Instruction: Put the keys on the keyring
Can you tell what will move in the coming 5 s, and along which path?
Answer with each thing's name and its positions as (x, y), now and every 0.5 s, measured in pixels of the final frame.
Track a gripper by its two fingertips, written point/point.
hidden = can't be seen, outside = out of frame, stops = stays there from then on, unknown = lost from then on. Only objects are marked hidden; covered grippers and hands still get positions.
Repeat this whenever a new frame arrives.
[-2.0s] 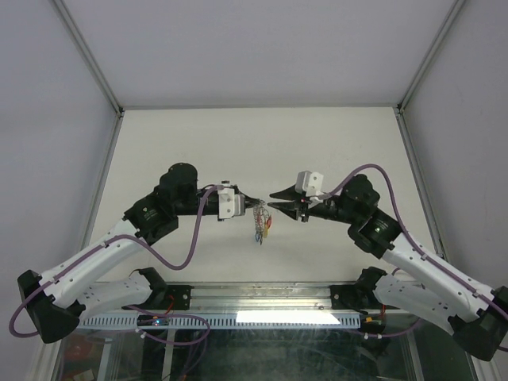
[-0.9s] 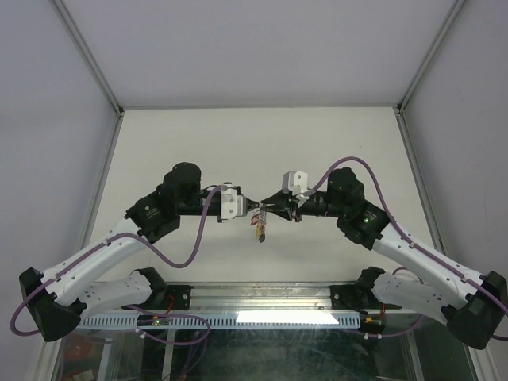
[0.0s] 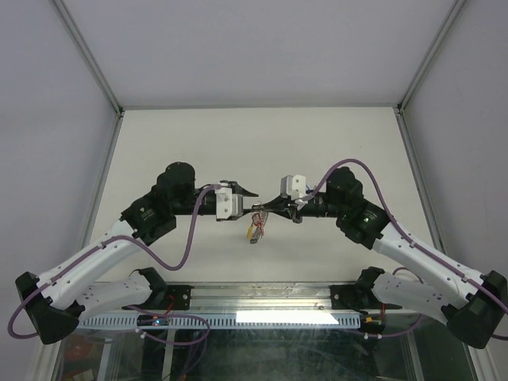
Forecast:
large metal keyring with yellow clasp and tagged keys: (258, 222) (264, 226) (264, 227) (264, 226) (266, 225) (267, 223) (266, 220) stops
robot's right gripper: (261, 207)/(261, 207) (265, 207)/(265, 207) (265, 210)/(265, 210) (265, 209)/(265, 209) (267, 209)/(267, 209) (267, 205)/(267, 205) (268, 202)/(268, 202) stops

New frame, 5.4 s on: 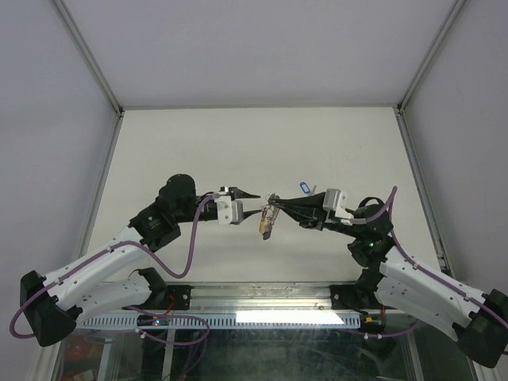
large metal keyring with yellow clasp and tagged keys: (269, 216) (269, 219) (268, 222) (268, 225) (269, 222) (270, 222) (258, 224) stops
robot's left gripper: (261, 198)/(262, 209) (261, 202)/(261, 213) (263, 205)/(262, 218) (267, 206)/(266, 217) (268, 209)/(268, 214) (268, 208)/(268, 209) (261, 209)/(260, 210) stops
robot's right gripper: (271, 200)/(271, 200) (270, 207)/(270, 207) (268, 210)/(268, 210) (266, 212)/(266, 212) (266, 212)/(266, 212) (268, 209)/(268, 209) (273, 203)/(274, 197) (266, 214)/(267, 205) (261, 215)/(262, 208) (259, 211)/(259, 208) (258, 213)/(258, 210)

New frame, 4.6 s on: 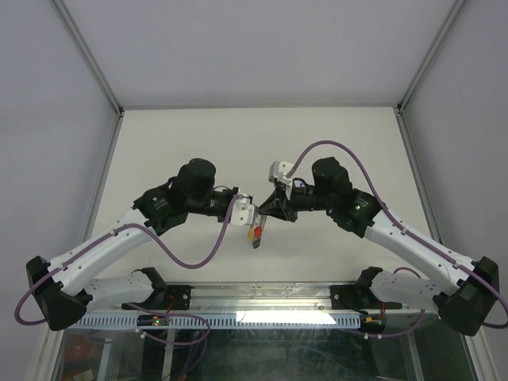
large metal keyring with yellow clasp and tagged keys: (257, 226) (257, 227) (261, 225) (270, 231) (269, 233) (267, 235) (267, 235) (268, 232) (268, 227) (269, 221) (271, 214)
robot's left gripper: (258, 210)/(258, 211) (258, 210)/(258, 211) (258, 201)/(257, 213) (259, 205)/(257, 218) (263, 211)/(261, 220) (267, 218)/(265, 225) (265, 219)/(265, 220) (265, 216)/(265, 217) (267, 212)/(266, 213) (266, 207)/(266, 208) (267, 199)/(267, 200)
robot's right gripper: (258, 211)/(258, 209) (258, 212)/(258, 211) (263, 212)/(263, 212) (270, 217)/(270, 217) (268, 221)/(268, 221) (268, 222)/(268, 222) (268, 222)/(268, 222) (269, 217)/(269, 217) (269, 212)/(269, 212) (269, 205)/(269, 205) (271, 193)/(271, 193)

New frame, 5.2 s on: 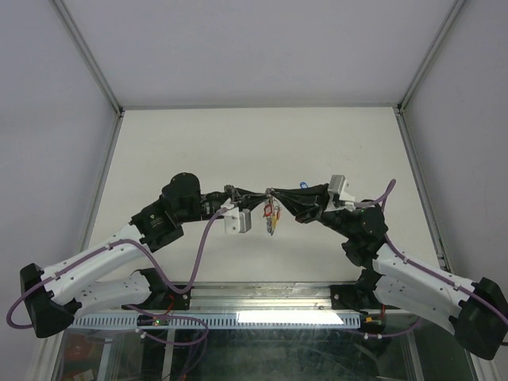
large metal keyring with yellow clasp and tagged keys: (271, 210) (274, 207) (268, 210) (279, 207) (287, 204) (287, 198) (286, 193) (286, 194) (281, 191) (259, 191) (251, 193)
robot's left gripper: (269, 197)/(269, 198) (269, 193)/(269, 194) (266, 183)/(267, 189) (258, 172)/(265, 189) (261, 185)/(270, 202) (270, 196)/(279, 212) (273, 193)/(280, 203) (277, 195)/(279, 199) (280, 193)/(280, 194) (243, 200)/(243, 201) (247, 194)/(247, 195)
robot's right gripper: (272, 189)/(272, 189) (270, 186)/(270, 186) (272, 189)/(272, 189) (276, 191)/(276, 191) (291, 184)/(291, 184) (295, 177)/(295, 177) (294, 174)/(294, 174) (292, 175)/(292, 175) (303, 174)/(308, 173) (309, 180)/(326, 177) (300, 191)/(315, 185)

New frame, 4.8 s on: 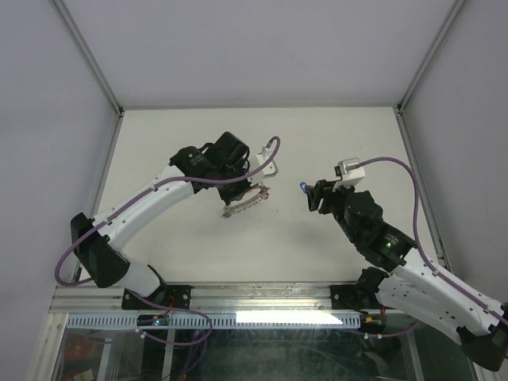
large metal keyring with yellow clasp and tagged keys: (248, 198) (259, 181) (260, 171) (263, 176) (266, 190) (263, 184) (261, 166) (252, 168) (247, 174) (249, 177) (252, 181)
robot's left gripper: (241, 198)/(241, 199) (245, 184)/(246, 185) (248, 173)/(249, 174) (252, 176)/(252, 177) (255, 191)/(255, 193) (252, 192)/(253, 194) (237, 159)/(238, 160) (244, 169)/(244, 170) (239, 175)/(240, 176) (240, 176)/(241, 177) (242, 179)/(243, 181)
robot's right gripper: (307, 186)/(323, 182) (298, 192)/(311, 182) (293, 195)/(304, 182) (289, 199)/(294, 189) (293, 201)/(298, 190) (300, 198)/(305, 186) (301, 194)/(306, 184) (305, 193)/(312, 182) (299, 187)/(305, 176) (277, 184)/(284, 167) (259, 186)/(266, 165)

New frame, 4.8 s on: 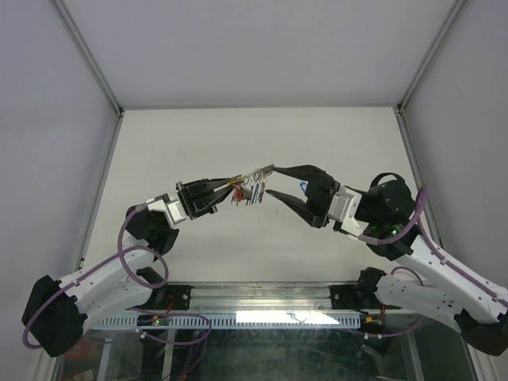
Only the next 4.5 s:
robot's right gripper: (266, 188)/(272, 169) (256, 181)/(261, 164) (256, 182)/(262, 164) (257, 183)/(262, 167) (263, 183)/(266, 174) (267, 182)/(271, 171) (262, 183)/(266, 172) (258, 198)/(261, 183) (259, 194)/(261, 181) (258, 196)/(260, 186)

